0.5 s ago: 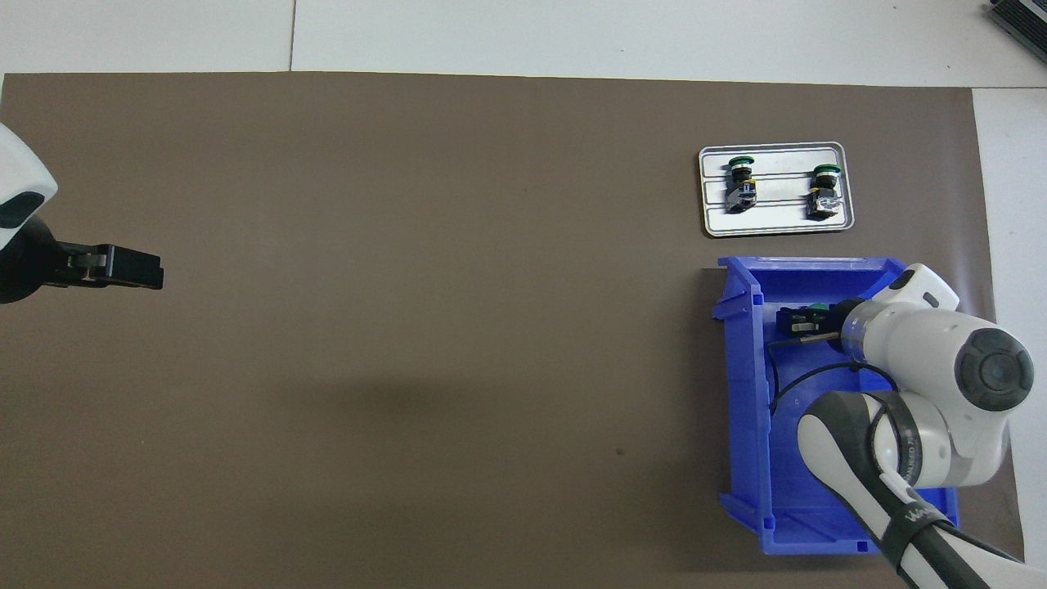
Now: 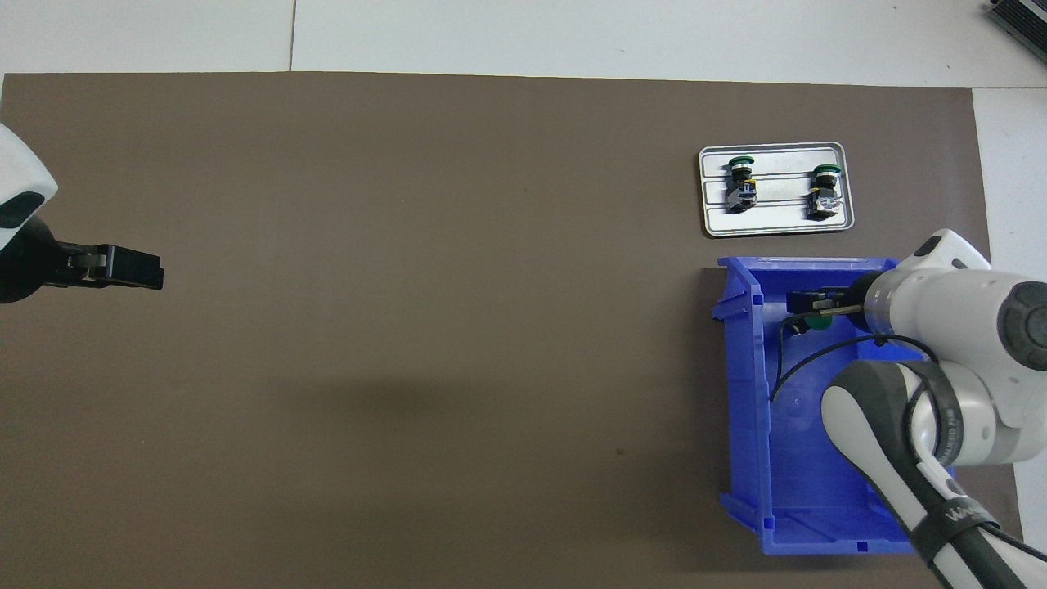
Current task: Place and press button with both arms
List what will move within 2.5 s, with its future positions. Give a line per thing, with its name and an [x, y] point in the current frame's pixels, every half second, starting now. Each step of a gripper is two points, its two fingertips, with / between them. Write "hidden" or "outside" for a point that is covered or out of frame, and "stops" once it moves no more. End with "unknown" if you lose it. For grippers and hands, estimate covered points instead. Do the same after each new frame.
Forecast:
robot's right gripper: [859, 292]/[797, 297] [951, 265]/[872, 259] [1033, 273]/[940, 261] [1026, 273]/[933, 265] [1021, 282]/[929, 274] [1022, 282]/[928, 276]

